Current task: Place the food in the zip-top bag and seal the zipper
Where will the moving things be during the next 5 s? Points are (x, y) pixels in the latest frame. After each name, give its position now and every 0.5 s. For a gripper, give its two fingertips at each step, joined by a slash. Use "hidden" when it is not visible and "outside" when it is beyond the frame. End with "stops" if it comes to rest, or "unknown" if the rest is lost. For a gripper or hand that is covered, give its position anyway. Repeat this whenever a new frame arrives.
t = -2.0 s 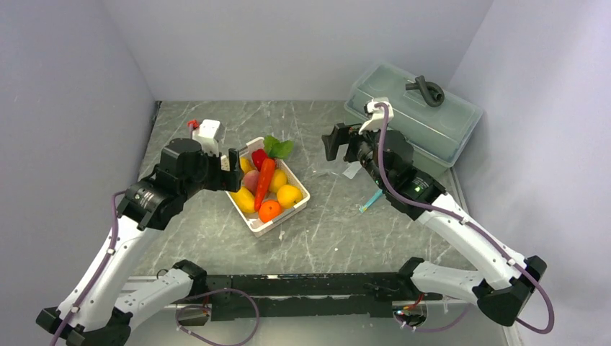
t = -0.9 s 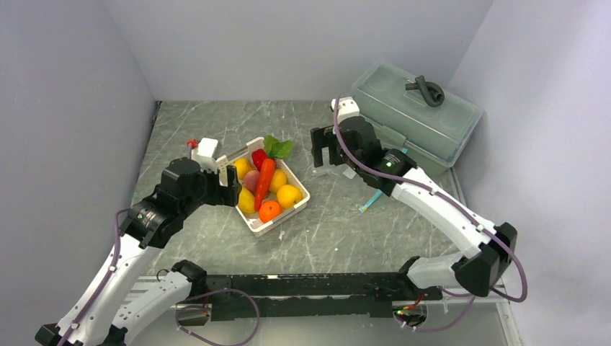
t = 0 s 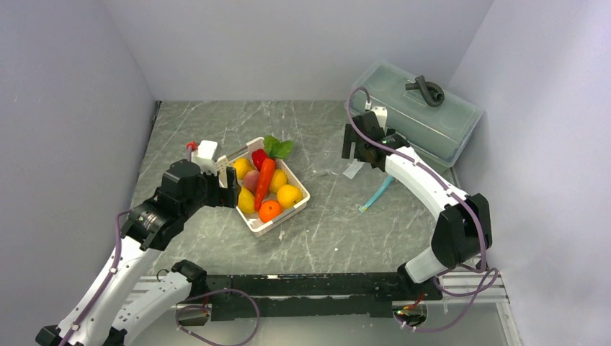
robot's right gripper: (351, 152)/(379, 156) (359, 156)/(385, 164) (363, 166)/(388, 175) (371, 173)/(395, 186) (372, 173)/(391, 187) (375, 171)/(388, 183) (379, 172)/(383, 175) (378, 168)/(381, 171) (374, 168)/(383, 177) (371, 166)/(378, 173) (372, 166)/(372, 166)

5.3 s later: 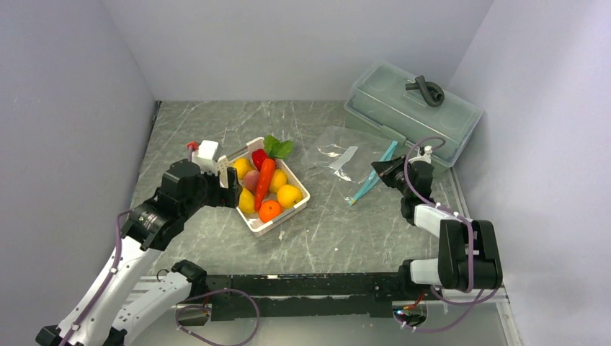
clear zip-top bag with blue zipper: (350, 162) (349, 156) (327, 159) (316, 160) (319, 162) (321, 164) (315, 161) (310, 158) stops
robot's left gripper: (212, 182)/(241, 187) (218, 176)/(247, 182) (229, 171)/(256, 176) (248, 169)/(274, 172) (257, 168)/(282, 167) (262, 164)/(286, 160) (269, 165)/(291, 161) (278, 169)/(299, 166) (286, 167)/(308, 163) (292, 166)/(314, 163) (299, 165)/(316, 164)
robot's right gripper: (373, 163)/(374, 163) (361, 147)/(361, 147) (324, 149)/(324, 149) (299, 159)/(299, 159) (309, 146)/(309, 146) (316, 143)/(316, 143) (313, 142)/(314, 142) (306, 134)/(306, 134) stops

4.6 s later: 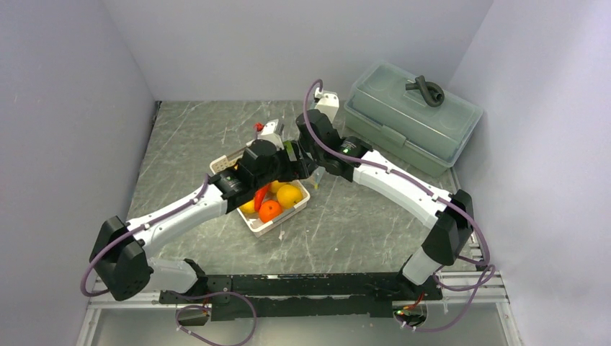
robot's left gripper: (294, 166)/(316, 164) (301, 165)/(315, 164) (304, 164)/(313, 164) (303, 157)/(303, 157) (299, 155)/(299, 155) (295, 158)/(295, 158) (294, 158)/(294, 158) (295, 163)/(295, 163) (294, 163)/(295, 163) (292, 156)/(304, 157) (297, 153)/(304, 154)
robot's right gripper: (304, 135)/(304, 135) (307, 135)/(307, 135) (309, 137)/(309, 137) (303, 146)/(303, 146) (300, 144)/(309, 144) (305, 138)/(322, 140) (314, 149)/(334, 150) (315, 152)/(330, 154) (322, 152)/(322, 152) stops

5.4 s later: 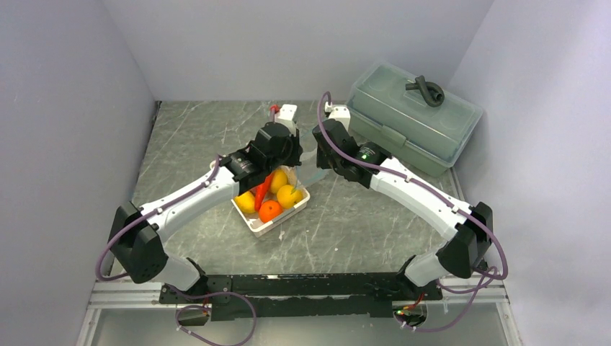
clear zip-top bag with blue zipper: (307, 160) (302, 145) (279, 143) (262, 152) (248, 153) (239, 157) (230, 159) (219, 159) (205, 160) (194, 159) (192, 161)
robot's left gripper: (302, 150)/(302, 150) (296, 130)/(296, 130) (257, 128)/(257, 128) (231, 137)/(231, 137) (215, 138)/(215, 138) (206, 143)/(206, 143) (194, 148)/(194, 148) (184, 152)/(184, 152) (174, 153)/(174, 153) (160, 155)/(160, 155) (158, 156)/(158, 156)
robot's right gripper: (323, 155)/(323, 155) (322, 146)/(322, 146) (314, 140)/(314, 140) (292, 147)/(293, 147) (264, 145)/(276, 141) (271, 143)/(287, 136) (286, 166)/(301, 158) (272, 190)/(284, 182) (247, 210)/(259, 204) (232, 211)/(243, 206) (232, 213)/(240, 209)

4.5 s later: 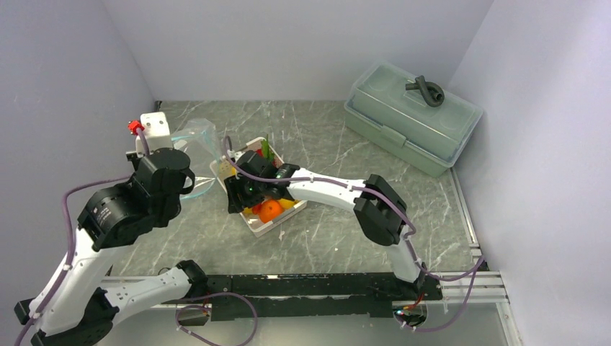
clear zip-top bag with blue zipper: (193, 159) (192, 161) (191, 163) (195, 162) (202, 160) (210, 159) (227, 166) (244, 174) (255, 179) (250, 179) (245, 181)
white plastic basket: (261, 185) (261, 185) (261, 184) (277, 182) (305, 179) (332, 177) (336, 178) (341, 178) stops
orange fruit: (270, 211) (271, 210) (273, 208) (288, 207) (312, 206) (335, 205) (338, 205) (341, 205) stops
carrot with green leaves: (264, 179) (264, 177) (264, 175) (283, 174) (312, 173) (340, 171) (343, 172) (346, 173) stops
oblong yellow mango: (243, 199) (245, 199) (247, 199) hidden hidden hidden hidden hidden (323, 185) stops
yellow lemon: (289, 196) hidden hidden hidden hidden (356, 197) (360, 199) (364, 199) stops
round golden-yellow fruit: (242, 168) hidden hidden (255, 167) (289, 162) (319, 158) hidden hidden hidden (328, 159) (328, 159)
red pepper: (260, 159) (258, 158) (256, 157) (275, 155) (308, 154) (339, 153) (342, 153) (346, 154) (348, 154) hidden hidden
robot's left gripper: (159, 155)/(159, 155) (157, 156)/(157, 156) (157, 156)/(157, 156) (159, 155)/(159, 155) (166, 152)/(166, 152) (180, 153)/(180, 153) (208, 158)/(208, 158) (231, 163)/(231, 163) (235, 164)/(235, 164) (236, 166)/(236, 166) (235, 171)/(235, 171)
robot's right gripper: (229, 212)/(241, 206) (233, 213)/(240, 209) (240, 209)/(241, 209) (260, 203)/(260, 203) (283, 195)/(283, 195) (307, 194)/(308, 194) (316, 192)/(316, 192) (313, 189)/(320, 189) (318, 184)/(330, 182) (334, 186)/(355, 185) (332, 197)/(357, 195)

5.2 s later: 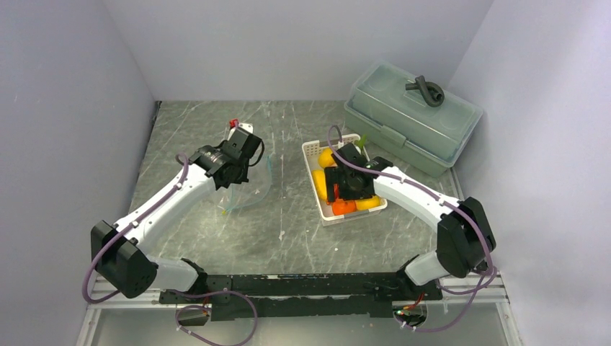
orange fruit: (344, 205) (345, 205) (348, 204) (346, 189) (321, 173) (289, 167) (272, 166) (264, 169) (259, 186) (235, 188) (225, 187)
robot's right gripper: (332, 200)/(356, 197) (333, 208)/(356, 205) (338, 207)/(358, 204) (337, 187)/(359, 185) (314, 174)/(335, 171) (281, 168)/(300, 162) (262, 169)/(280, 162) (255, 173)/(273, 167) (251, 175)/(272, 167) (256, 171)/(280, 162) (288, 170)/(313, 162)

